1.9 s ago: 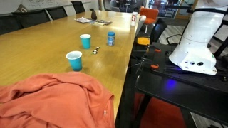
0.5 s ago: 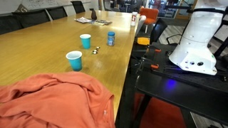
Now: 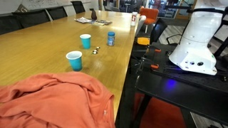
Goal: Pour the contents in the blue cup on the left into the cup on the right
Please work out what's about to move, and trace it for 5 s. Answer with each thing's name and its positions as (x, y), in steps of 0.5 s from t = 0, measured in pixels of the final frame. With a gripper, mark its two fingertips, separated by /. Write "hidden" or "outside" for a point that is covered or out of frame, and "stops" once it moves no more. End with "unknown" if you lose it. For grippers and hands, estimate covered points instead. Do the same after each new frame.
blue plastic cup: (75, 60) (75, 60) (75, 60) (75, 60) (75, 60) (75, 60) (75, 60) (73, 59) (69, 50) (69, 41) (80, 28)
gripper: (110, 2)/(105, 5) (103, 8)/(97, 11) (96, 24)/(90, 27) (88, 36)/(81, 40) (83, 44)/(77, 49) (80, 47)/(74, 53) (78, 51)/(75, 53) (77, 52)/(76, 52) (74, 49)/(73, 50) (71, 33)/(70, 33) (83, 20)/(82, 20)

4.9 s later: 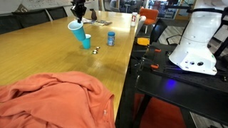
blue plastic cup: (77, 30) (87, 22) (90, 21) (89, 22) (88, 23) (88, 23) (87, 23) (88, 24) (88, 24) (89, 22) (87, 18)
small wrapped candies: hidden (85, 22) (90, 23) (89, 24) (88, 25) (87, 25) (87, 26) hidden hidden hidden hidden
gripper: (80, 22)/(79, 23) (88, 15)/(88, 15) (90, 15)/(90, 15) (87, 18)/(87, 19) (89, 17)/(89, 18) (89, 16)/(89, 17) (87, 18)/(87, 19) (86, 20)/(86, 21) (87, 23)/(87, 23) (87, 22)/(87, 23) (85, 20)/(86, 20)

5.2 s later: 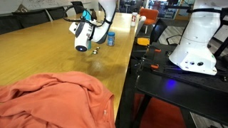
blue plastic cup: (87, 17) (81, 15) (76, 15) (70, 18) (67, 24) (68, 36) (69, 44) (71, 51) (73, 54) (76, 55) (77, 55)
gripper: (84, 19)/(85, 19) (81, 18)/(81, 19) (71, 12)/(71, 13) (67, 8)/(67, 9) (68, 18)/(68, 19) (70, 29)/(70, 30) (71, 37)/(71, 38) (73, 44)/(73, 44) (75, 47)/(74, 47) (77, 47)/(74, 48) (73, 33)/(65, 36)

